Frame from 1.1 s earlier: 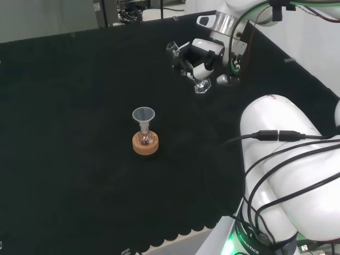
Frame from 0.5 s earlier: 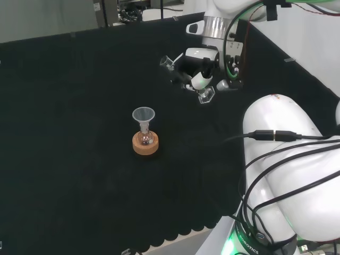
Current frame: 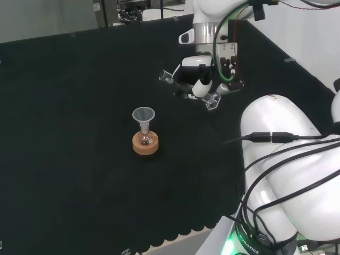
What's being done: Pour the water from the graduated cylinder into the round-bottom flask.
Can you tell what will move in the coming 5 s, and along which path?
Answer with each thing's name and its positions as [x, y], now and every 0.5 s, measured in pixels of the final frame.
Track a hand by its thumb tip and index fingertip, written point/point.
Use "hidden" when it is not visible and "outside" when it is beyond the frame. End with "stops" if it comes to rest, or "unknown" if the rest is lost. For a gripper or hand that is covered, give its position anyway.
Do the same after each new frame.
clear graduated cylinder: [188, 88] [184, 95] [184, 97] [184, 99] [183, 101] [182, 103] [181, 102] [182, 101] [181, 101] stops
white and black robot hand: [197, 95]/[177, 94] [193, 99]/[175, 101] [191, 101]/[175, 104] [190, 102]/[176, 107] [189, 104]/[175, 110] [187, 106]/[175, 112] [186, 106]/[175, 112] [186, 105]/[176, 111] [185, 104]/[175, 111] stops

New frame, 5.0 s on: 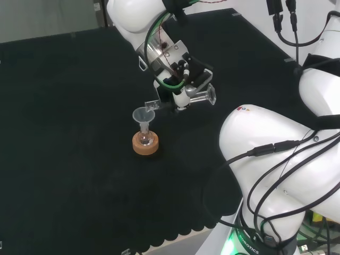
clear graduated cylinder: [179, 100] [177, 100] [178, 100] [178, 99] [179, 99] [180, 98] [178, 99] [178, 99] [183, 97] [185, 95] [181, 93]
white and black robot hand: [183, 104]/[174, 111] [181, 104]/[173, 111] [181, 104]/[173, 111] [181, 103]/[173, 110] [182, 103]/[174, 110] [182, 103]/[175, 109] [181, 103]/[173, 110] [181, 103]/[173, 110] [187, 101]/[176, 107] [191, 99]/[177, 103] [189, 97]/[173, 100]

